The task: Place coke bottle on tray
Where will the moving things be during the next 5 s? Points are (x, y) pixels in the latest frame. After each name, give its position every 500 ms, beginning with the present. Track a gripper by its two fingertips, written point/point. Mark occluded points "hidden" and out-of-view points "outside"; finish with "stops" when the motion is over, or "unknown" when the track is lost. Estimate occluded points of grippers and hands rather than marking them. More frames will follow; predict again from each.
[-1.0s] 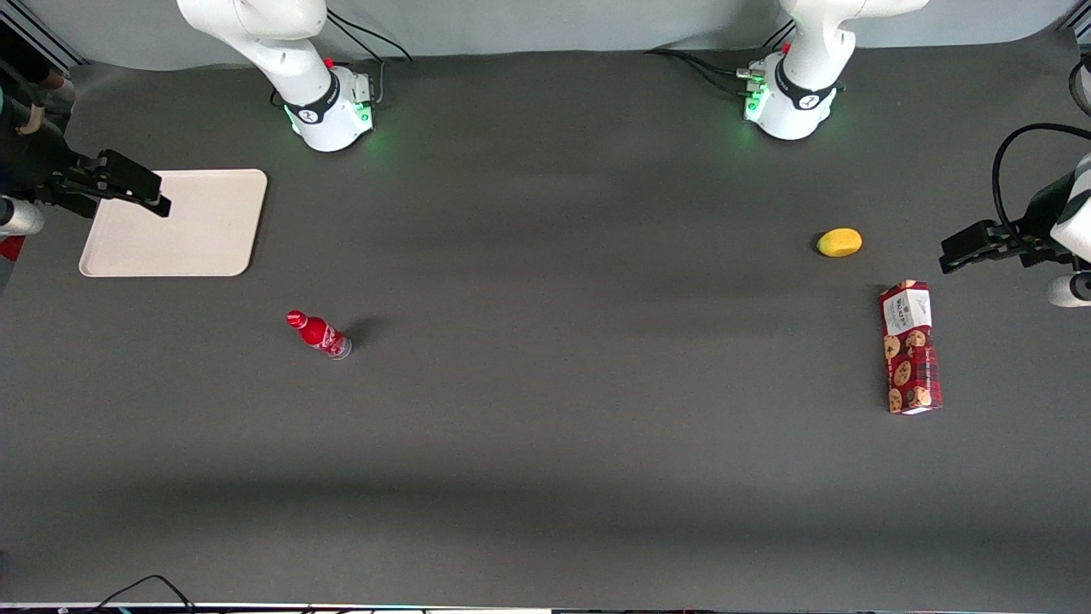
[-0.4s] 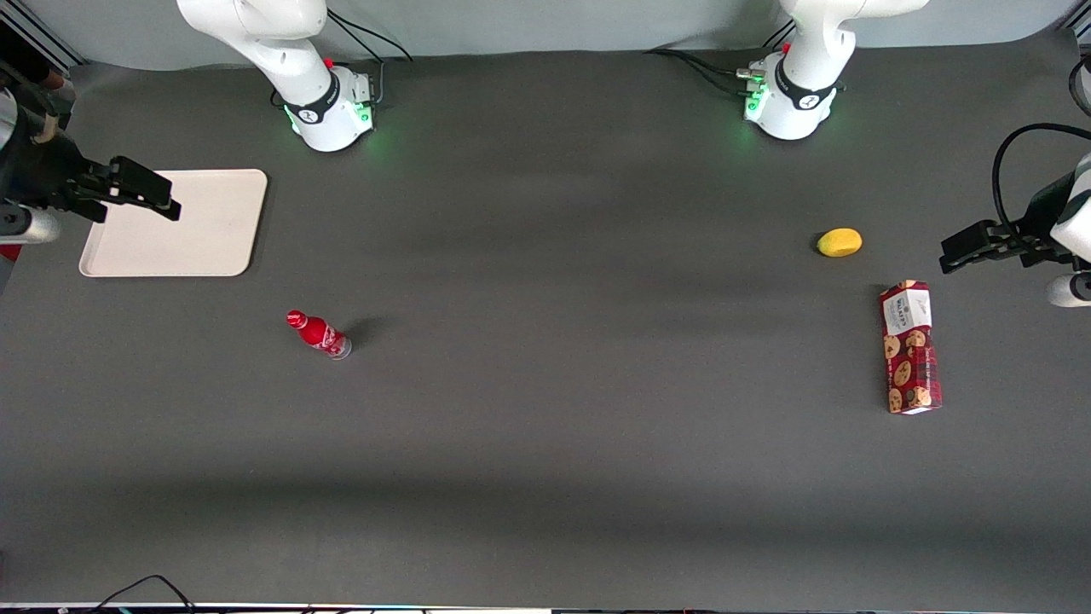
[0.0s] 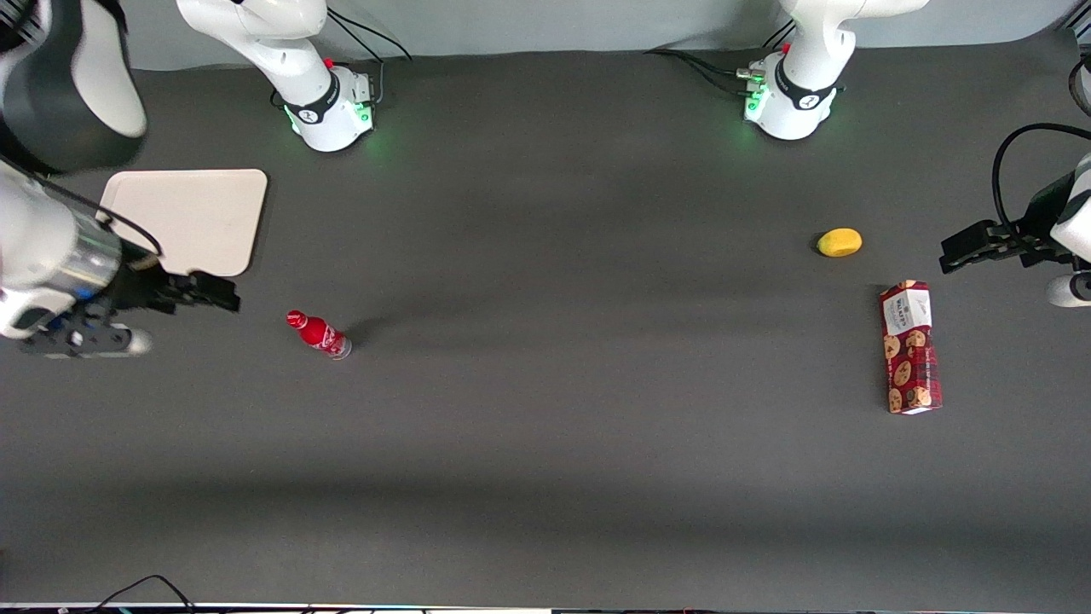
red coke bottle: (322, 336) (322, 336) (322, 336) (322, 336) (281, 309) (213, 264) (146, 219) (74, 200) (27, 201) (75, 223) (91, 231)
gripper: (177, 307)/(236, 305) (269, 339)/(320, 339) (274, 334)/(323, 335) (274, 320)/(318, 321) (292, 322)/(308, 322) (254, 313)/(272, 313) (131, 210)/(156, 208) outside outside (32, 209)/(49, 204) (48, 211)/(65, 207)

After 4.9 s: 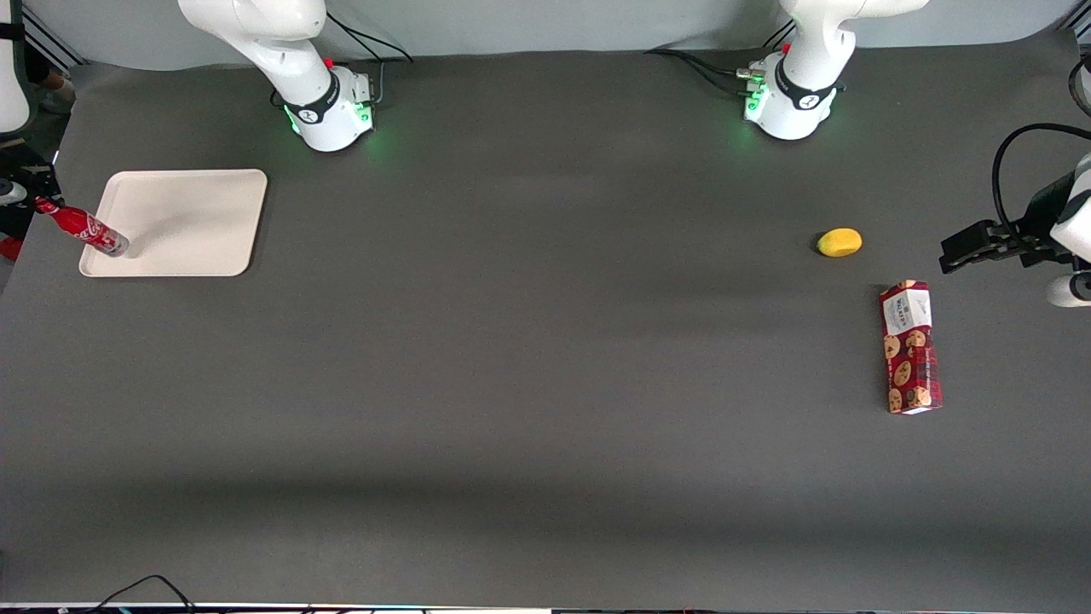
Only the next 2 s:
gripper: (44, 210)/(62, 206) (53, 213)/(76, 207) (32, 220)/(82, 204) outside/(28, 189) (24, 211)/(96, 192)

